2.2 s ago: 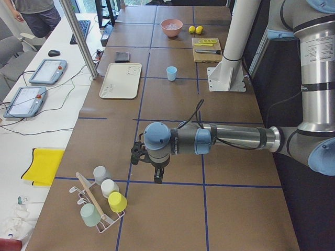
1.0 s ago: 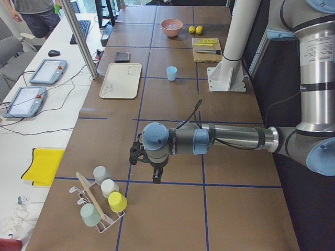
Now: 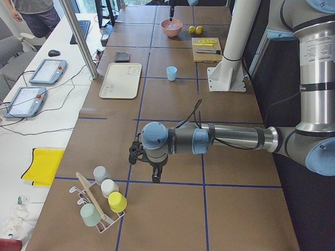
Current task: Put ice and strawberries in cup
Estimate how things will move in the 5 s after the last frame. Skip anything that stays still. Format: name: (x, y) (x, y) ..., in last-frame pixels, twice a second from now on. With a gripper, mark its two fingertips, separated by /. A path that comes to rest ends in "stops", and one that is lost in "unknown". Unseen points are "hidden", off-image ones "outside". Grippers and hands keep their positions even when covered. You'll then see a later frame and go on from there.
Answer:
clear ice cube: (175, 26) (175, 26) (175, 26) (175, 26) (175, 26) (174, 25) (170, 24) (169, 36) (170, 49) (174, 63) (175, 67)
robot's right gripper: (171, 20)/(171, 16) (174, 22)/(174, 18) (176, 25)/(175, 21) (176, 25)/(175, 22) (176, 25)/(176, 24) (175, 23)/(175, 22) (170, 22)/(169, 21) (167, 33)/(167, 32) (170, 52)/(170, 51) (174, 64)/(174, 63) (176, 67)/(176, 64)

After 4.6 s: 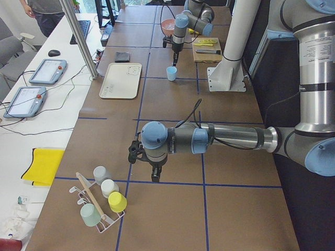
robot's right gripper: (175, 65)/(175, 64) (176, 67)/(176, 63) (174, 66)/(174, 59) (168, 57)/(168, 50) (164, 39)/(163, 33) (163, 22)/(160, 17) (167, 14)/(163, 10) (168, 16)/(166, 11) (170, 23)/(169, 18) (171, 26)/(170, 22) (172, 26)/(172, 23)

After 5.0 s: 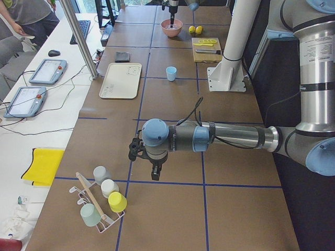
robot's right gripper: (172, 26)/(172, 23) (172, 27)/(172, 24) (172, 27)/(172, 24) (173, 27)/(173, 24) (172, 27)/(172, 24) (172, 27)/(172, 24) (172, 27)/(172, 24) (172, 27)/(172, 25) (172, 26)/(172, 25) (171, 23)/(171, 21) (166, 28)/(166, 27)

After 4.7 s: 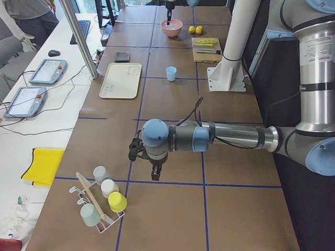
clear ice cube: (168, 25) (168, 38) (168, 51) (170, 59) (172, 68) hidden hidden hidden hidden hidden hidden
robot's right gripper: (168, 24)/(168, 22) (167, 34)/(167, 33) (169, 52)/(168, 50) (172, 65)/(172, 63) (174, 68)/(173, 63) (169, 63)/(169, 55) (165, 41)/(163, 35) (165, 24)/(162, 18) (169, 21)/(166, 15) (170, 23)/(168, 18) (171, 23)/(169, 18)

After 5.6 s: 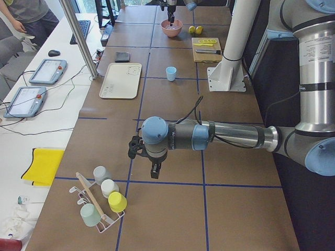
clear ice cube: (172, 26) (172, 26) (171, 25) (171, 24) (171, 27) (171, 38) (171, 49) (172, 59) (172, 67) hidden hidden
robot's right gripper: (172, 25)/(170, 20) (173, 25)/(171, 21) (173, 25)/(172, 22) (172, 24)/(172, 22) (169, 22)/(168, 20) (166, 29)/(165, 28) (169, 45)/(169, 43) (173, 61)/(172, 59) (173, 67)/(172, 65) (173, 68)/(172, 63) (170, 66)/(170, 58)

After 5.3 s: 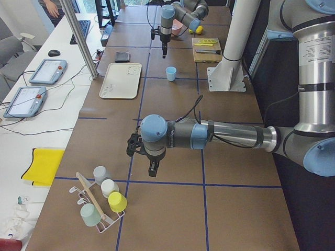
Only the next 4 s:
robot's left gripper: (155, 172)/(159, 153) (151, 170)/(157, 151) (147, 166)/(154, 148) (145, 161)/(152, 144) (150, 150)/(157, 135) (154, 145)/(158, 130) (159, 143)/(162, 131) (161, 143)/(164, 130) (162, 142)/(164, 133)
robot's right gripper: (164, 57)/(164, 49) (159, 40)/(156, 33) (157, 22)/(153, 16) (164, 5)/outside outside outside stops

